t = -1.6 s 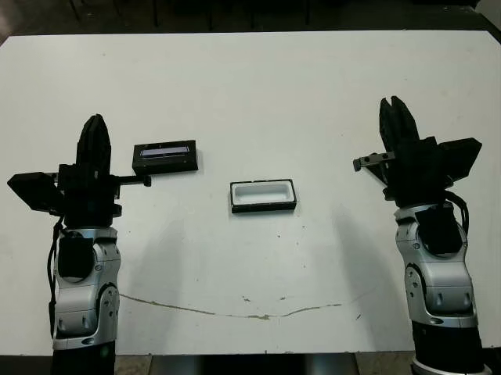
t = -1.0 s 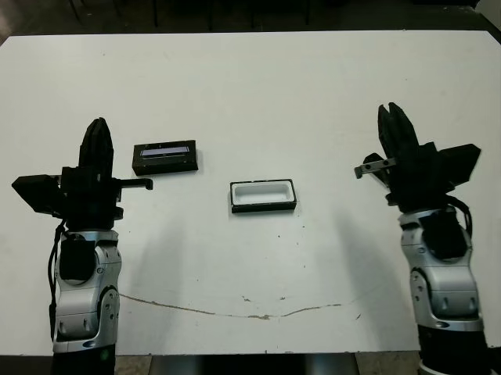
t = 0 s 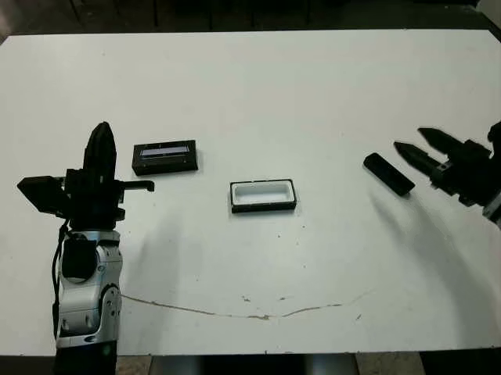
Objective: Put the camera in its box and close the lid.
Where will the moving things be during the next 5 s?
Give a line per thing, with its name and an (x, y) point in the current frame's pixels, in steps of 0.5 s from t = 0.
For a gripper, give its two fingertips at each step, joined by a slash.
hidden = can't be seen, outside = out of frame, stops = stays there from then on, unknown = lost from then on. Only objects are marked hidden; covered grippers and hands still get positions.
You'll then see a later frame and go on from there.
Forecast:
small black camera: (389, 174) (389, 174) (389, 174) (389, 174) (389, 174) (389, 174) (389, 174) (386, 173) (387, 159) (339, 114) (285, 151)
left gripper: (101, 123)/(106, 122) (101, 126)/(106, 124) (100, 128)/(106, 127) (100, 130)/(105, 129) (99, 132)/(105, 130) (99, 134)/(104, 132) (99, 135)/(104, 134) (99, 135)/(104, 134) (99, 136)/(103, 134) (101, 140)/(106, 139) (105, 141)/(110, 140)
right gripper: (394, 142)/(418, 129) (389, 151)/(420, 134) (385, 160)/(422, 138) (380, 170)/(418, 147) (373, 181)/(412, 159) (366, 191)/(405, 170) (380, 185)/(413, 173) (382, 185)/(401, 173) (385, 171)/(400, 160) (343, 131)/(353, 112) (294, 162)/(297, 141)

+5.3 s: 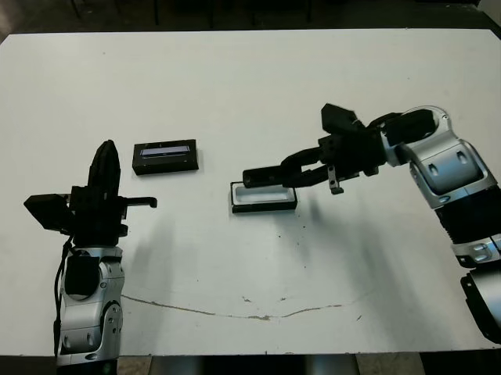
small black camera: (272, 176) (269, 187) (267, 189) (264, 190) stops
left gripper: (106, 141)/(111, 140) (108, 141)/(113, 140) (108, 141)/(114, 140) (108, 144)/(113, 142) (108, 146)/(113, 145) (108, 148)/(113, 146) (107, 148)/(113, 146) (103, 132)/(109, 131) (97, 67)/(103, 69) (147, 74)/(149, 76) (157, 114)/(156, 118)
right gripper: (283, 185)/(282, 162) (280, 195)/(278, 173) (278, 197)/(276, 176) (275, 198)/(272, 176) (271, 198)/(268, 177) (272, 199)/(267, 171) (287, 177)/(288, 130) (304, 129)/(341, 89) (331, 159)/(350, 144) (330, 161)/(336, 155) (331, 171)/(337, 164)

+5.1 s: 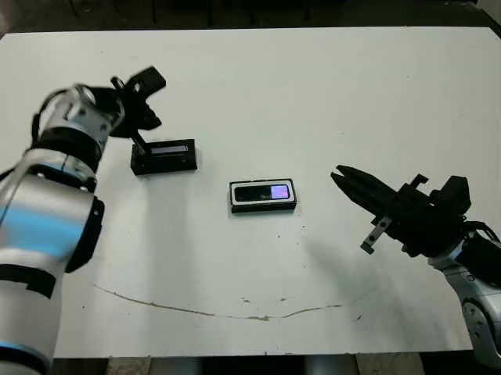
black box lid: (165, 157) (165, 159) (164, 163) (164, 167) (164, 171) (165, 176) (168, 181) stops
left gripper: (159, 122)/(157, 126) (156, 136)/(154, 140) (154, 145)/(151, 150) (152, 151)/(149, 156) (150, 157)/(147, 162) (149, 164)/(146, 168) (146, 169)/(144, 173) (72, 150)/(73, 159) (95, 125)/(109, 135) (131, 141)/(164, 165) (143, 158)/(184, 199)

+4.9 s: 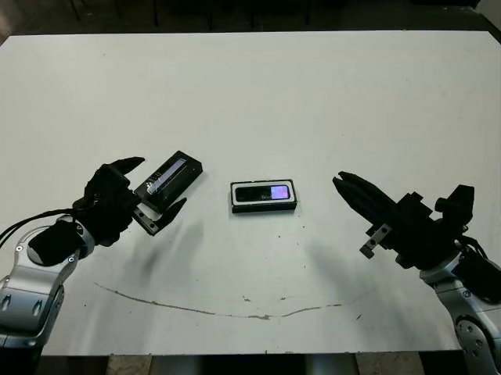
black box lid: (168, 182) (168, 182) (167, 180) (168, 178) (174, 177) (180, 175) (191, 149) (214, 160) (227, 176) (231, 185) (235, 188)
left gripper: (145, 159)/(186, 198) (137, 156)/(176, 199) (136, 160)/(176, 196) (140, 163)/(178, 194) (152, 166)/(183, 192) (164, 168)/(188, 189) (172, 144)/(194, 168) (198, 151)/(211, 179) (212, 164)/(221, 193) (216, 175)/(225, 205) (220, 179)/(230, 211)
right gripper: (333, 178)/(339, 173) (332, 181)/(338, 175) (332, 182)/(338, 176) (333, 184)/(339, 178) (334, 185)/(340, 180) (336, 187)/(342, 182) (338, 181)/(344, 175) (349, 171)/(355, 166) stops

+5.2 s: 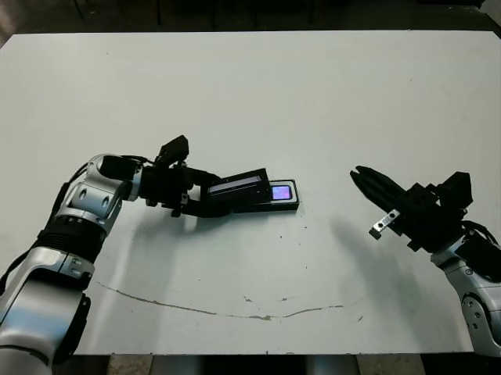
black box lid: (236, 189) (255, 187) (268, 190) (266, 191) (265, 193) stops
left gripper: (222, 179)/(232, 211) (240, 177)/(250, 211) (250, 177)/(261, 212) (254, 177)/(260, 215) (258, 176)/(260, 218) (258, 174)/(256, 221) (215, 168)/(219, 218) (174, 151)/(193, 193) (207, 134)/(230, 157) (263, 140)/(268, 139) (264, 182)/(268, 182)
right gripper: (350, 172)/(356, 166) (350, 171)/(356, 166) (351, 171)/(357, 166) (351, 171)/(358, 166) (352, 171)/(358, 166) (352, 171)/(358, 166) (351, 173)/(357, 168) (352, 173)/(358, 167) (357, 169)/(363, 164) (364, 165)/(371, 161) (364, 163)/(372, 159)

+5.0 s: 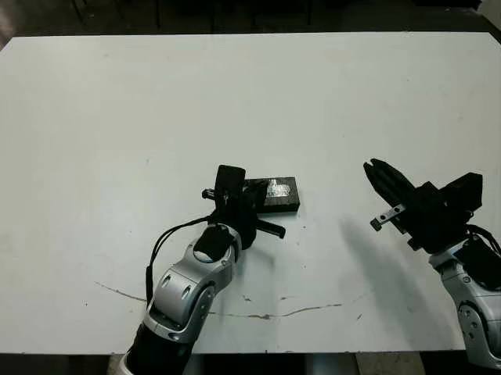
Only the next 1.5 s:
left gripper: (264, 182)/(268, 182) (206, 149)/(211, 149) (147, 117)/(153, 116) (89, 84)/(95, 84)
right gripper: (364, 163)/(372, 159) (367, 135)/(375, 131) (370, 106)/(379, 102) (373, 77)/(383, 73)

